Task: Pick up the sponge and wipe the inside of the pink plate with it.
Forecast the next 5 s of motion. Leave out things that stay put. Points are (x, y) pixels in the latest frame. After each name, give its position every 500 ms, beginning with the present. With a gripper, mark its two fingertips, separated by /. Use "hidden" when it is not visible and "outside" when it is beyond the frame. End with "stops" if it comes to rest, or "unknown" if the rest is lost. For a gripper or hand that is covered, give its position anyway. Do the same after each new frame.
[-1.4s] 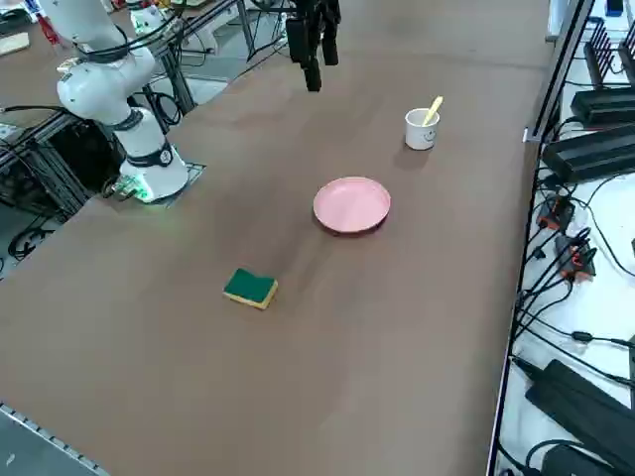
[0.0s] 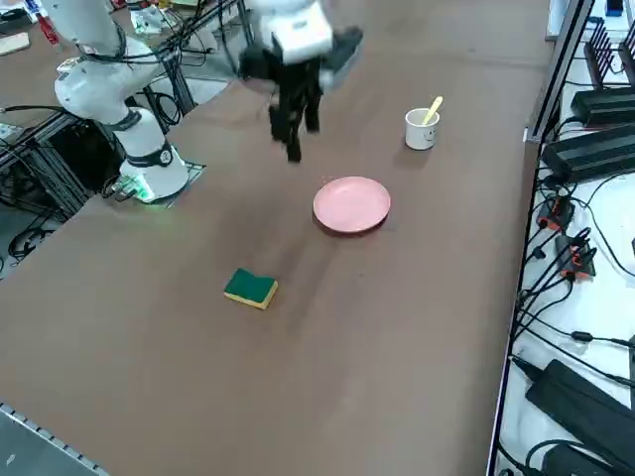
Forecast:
green and yellow sponge: (251, 289) (251, 289) (251, 289) (251, 289) (251, 289) (251, 289) (251, 289) (252, 288) (258, 286) (271, 275) (308, 238)
gripper: (295, 160)/(314, 130) (288, 217)/(308, 185) (278, 267)/(298, 237) (257, 286)/(279, 256) (252, 294)/(273, 265) (249, 298)/(269, 269) (245, 302)/(264, 272) (241, 305)/(258, 275) (249, 299)/(256, 286) (271, 285)/(273, 281) (308, 248)/(309, 245)

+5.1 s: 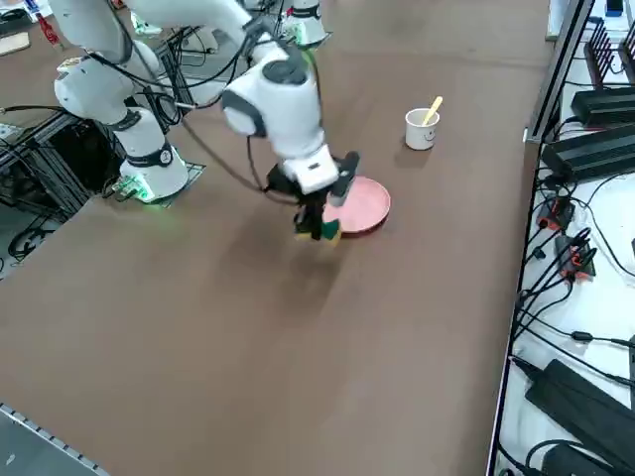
green and yellow sponge: (317, 228) (324, 222) (331, 216) (337, 209) (338, 213) (344, 213) (361, 202) (359, 197) (351, 194) (345, 195) (344, 204)
gripper: (317, 236)/(319, 233) (345, 201)/(346, 199) (344, 204)/(345, 201) (336, 214)/(338, 212) (336, 218)/(337, 216) (340, 224)/(342, 222) (359, 212)/(360, 210) (366, 195)/(367, 193) (351, 194)/(353, 193) (340, 199)/(342, 198) (329, 212)/(331, 211)

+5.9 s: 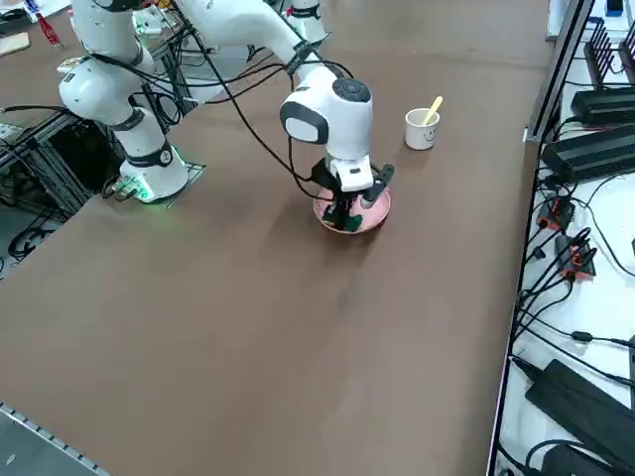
green and yellow sponge: (342, 219) (352, 212) (361, 205) (367, 199) (362, 196) (352, 195) (342, 202) (335, 215) (347, 215) (347, 203) (335, 179)
gripper: (341, 227)/(342, 225) (355, 224)/(356, 222) (365, 211)/(367, 209) (367, 204)/(368, 202) (363, 202)/(364, 200) (350, 199)/(352, 197) (336, 207)/(338, 205) (334, 223)/(335, 221) (346, 225)/(348, 222) (359, 216)/(361, 213) (334, 187)/(335, 185)

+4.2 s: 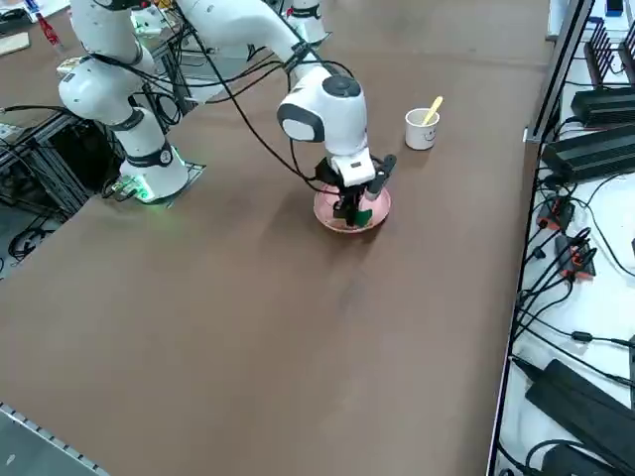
green and yellow sponge: (352, 215) (341, 191) (308, 199) (261, 234) (241, 257) (226, 275) stops
gripper: (353, 222)/(354, 219) (355, 199)/(356, 197) (302, 202)/(304, 199) (260, 245)/(262, 242) (241, 267)/(242, 264) (224, 282)/(228, 274) (220, 291)/(236, 263) (231, 275)/(248, 244) (268, 223)/(286, 192) (312, 169)/(330, 142) (332, 127)/(350, 99)

